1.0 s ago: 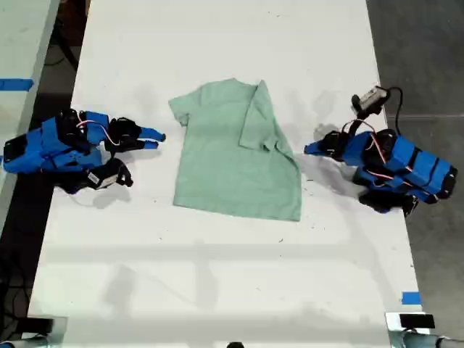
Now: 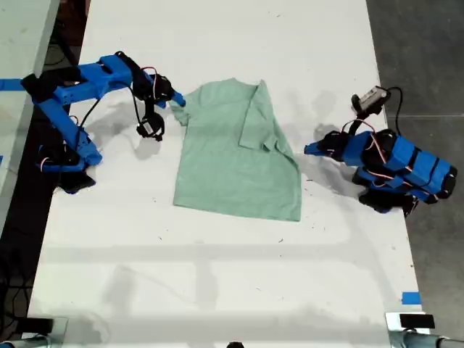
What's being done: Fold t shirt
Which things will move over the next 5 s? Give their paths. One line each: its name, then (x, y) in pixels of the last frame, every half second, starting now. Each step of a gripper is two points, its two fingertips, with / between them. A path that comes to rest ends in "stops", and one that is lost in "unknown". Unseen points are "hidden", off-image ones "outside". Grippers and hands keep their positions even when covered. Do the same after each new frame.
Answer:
robot's left gripper: (174, 97)/(186, 96) (177, 95)/(178, 95) (229, 103)/(235, 102) (173, 105)/(173, 105) (167, 143)/(167, 143) stops

